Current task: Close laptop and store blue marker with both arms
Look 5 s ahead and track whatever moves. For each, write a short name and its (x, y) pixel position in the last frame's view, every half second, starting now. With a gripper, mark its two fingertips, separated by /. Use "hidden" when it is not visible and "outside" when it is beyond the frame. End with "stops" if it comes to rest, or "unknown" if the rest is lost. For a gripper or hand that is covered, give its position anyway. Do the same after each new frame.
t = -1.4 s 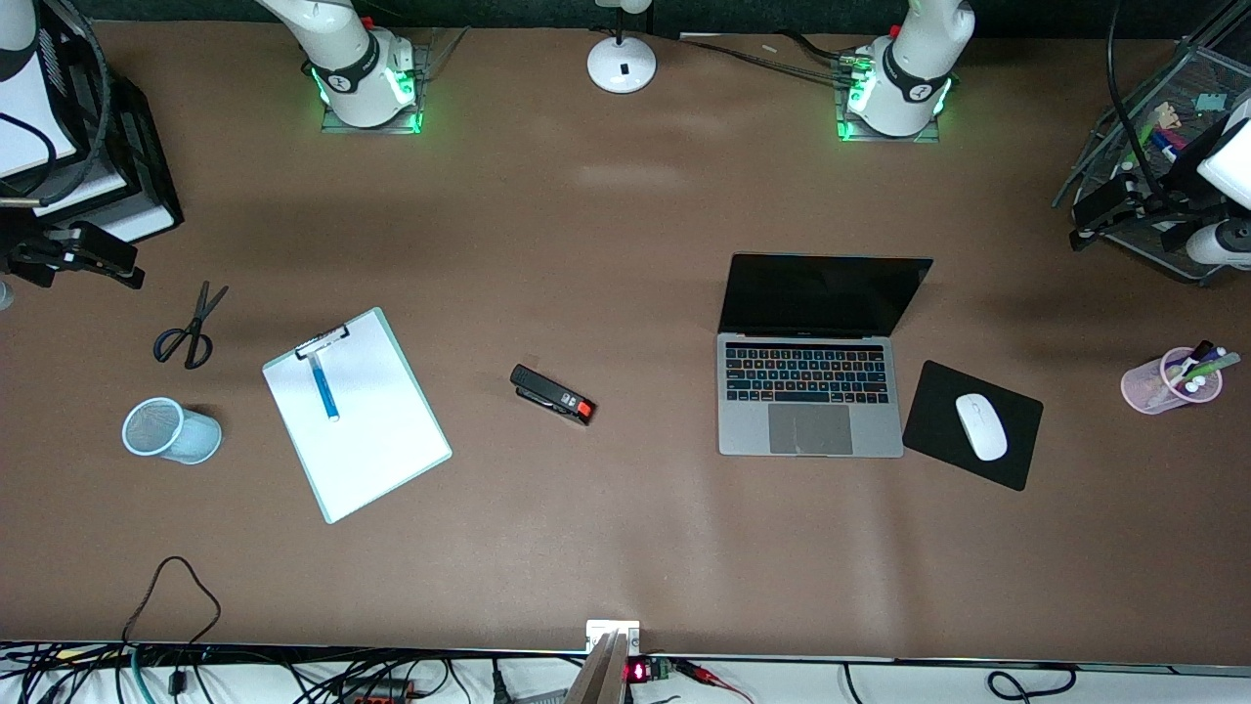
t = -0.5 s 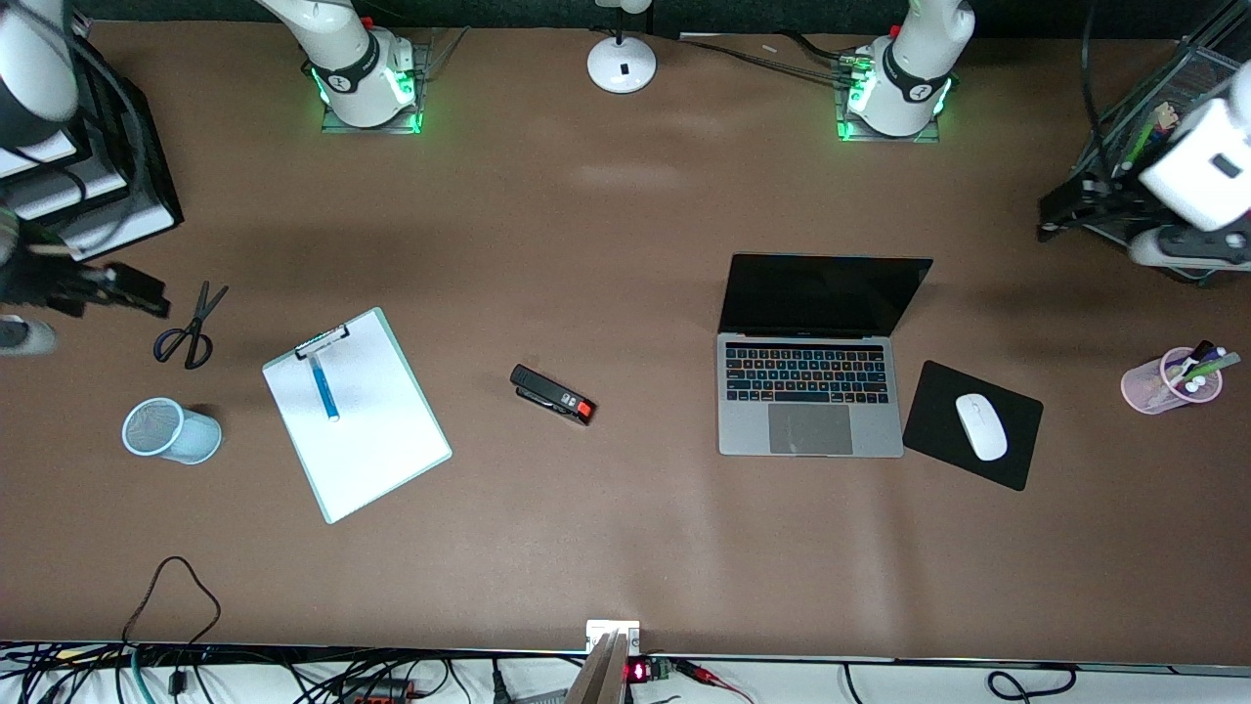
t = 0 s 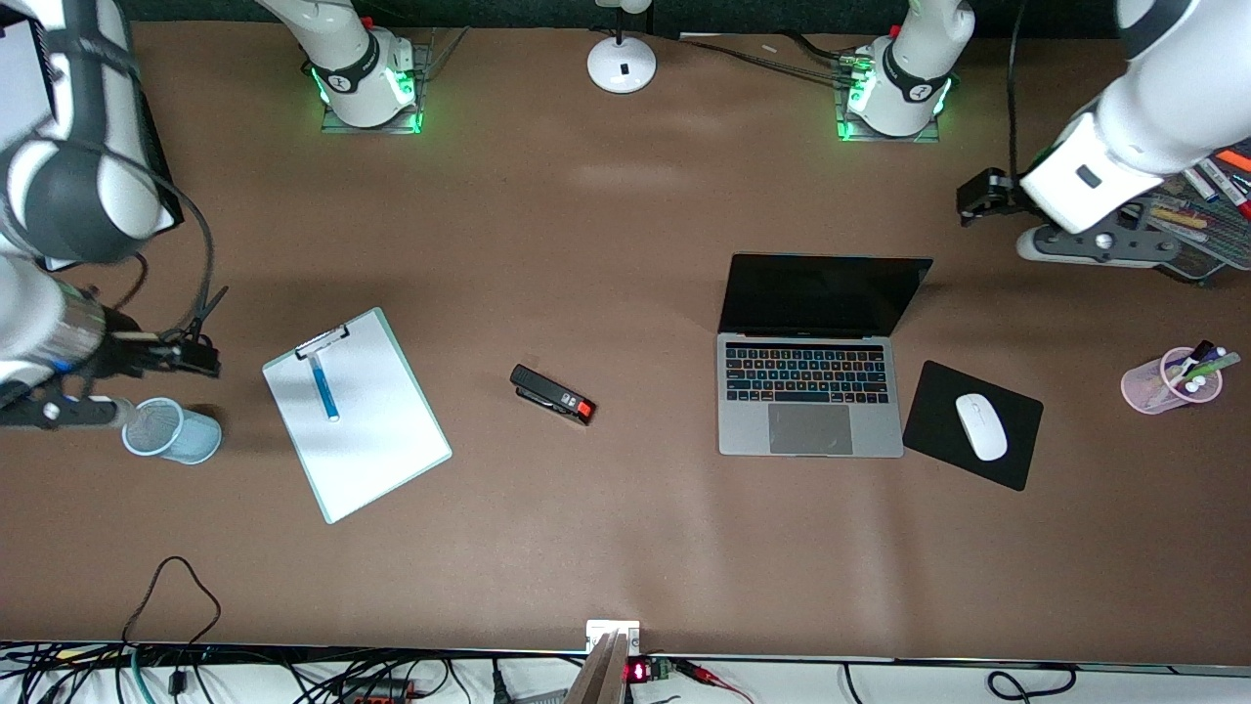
blue marker: (323, 385) (323, 385) (323, 385) (323, 385) (323, 385) (323, 385) (323, 385) (323, 385) (323, 385) (318, 389) (280, 399)
silver laptop: (817, 354) (817, 354) (817, 354) (817, 354) (817, 354) (817, 354) (817, 358) (816, 371) (812, 388) stops
robot's left gripper: (964, 219)/(1040, 223) (906, 202)/(978, 202) (866, 201)/(931, 198) (832, 217)/(892, 211) (818, 225)/(877, 218) (807, 243)/(863, 238) (797, 261)/(853, 257) (790, 287)/(845, 284) (780, 320)/(832, 317) (782, 352)/(833, 349) (778, 376)/(826, 371)
robot's right gripper: (146, 372)/(215, 372) (244, 420)/(304, 408) (280, 431)/(334, 413) (292, 437)/(343, 418) (303, 432)/(345, 416) (305, 430)/(338, 415) (310, 427)/(340, 413) (316, 424)/(337, 414) (319, 423)/(335, 415) (324, 422)/(332, 417) (285, 452)/(295, 447)

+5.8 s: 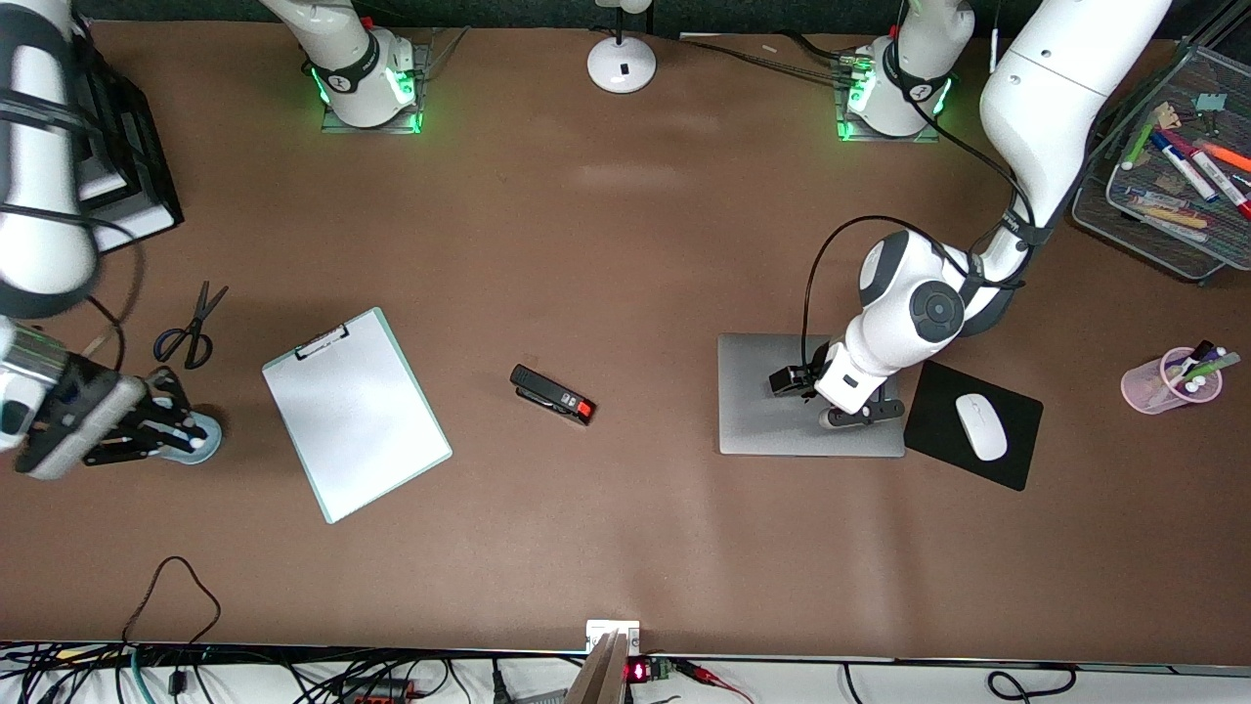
blue marker: (172, 434) (115, 414) (96, 396) (103, 391) (129, 400) (150, 411) (149, 425) (152, 427) (158, 426) stops
robot's left gripper: (775, 390)/(821, 383) (775, 394)/(820, 386) (789, 407)/(836, 399) (817, 401)/(868, 392) (874, 377)/(935, 369) (926, 352)/(996, 347) (978, 313)/(1055, 313) (994, 262)/(1076, 262) (1011, 227)/(1096, 232) (1016, 212)/(1102, 218) (1023, 207)/(1109, 213)
robot's right gripper: (195, 447)/(205, 437) (140, 427)/(148, 415) (116, 389)/(123, 377) (124, 397)/(130, 386) (137, 405)/(142, 394) (154, 407)/(158, 396) (148, 424)/(153, 413) (155, 425)/(160, 415) (160, 421)/(164, 412) (166, 423)/(173, 408) (127, 432)/(151, 377)

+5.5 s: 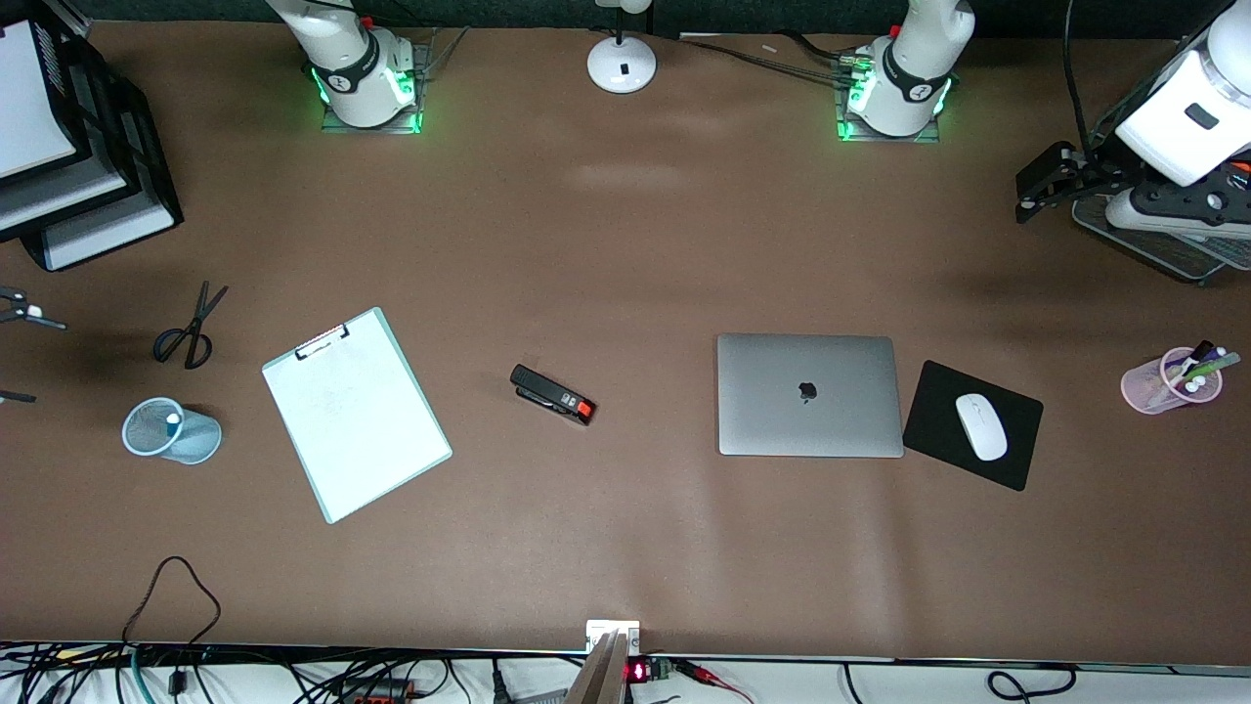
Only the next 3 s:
robot's left gripper: (1020, 217)/(1103, 224) (1014, 228)/(1096, 236) (1009, 240)/(1090, 247) stops
robot's right gripper: (43, 396)/(71, 331) (50, 394)/(80, 327) (121, 401)/(162, 343) (116, 369)/(183, 335) (66, 281)/(145, 275) (50, 254)/(130, 254) (50, 218)/(128, 221)

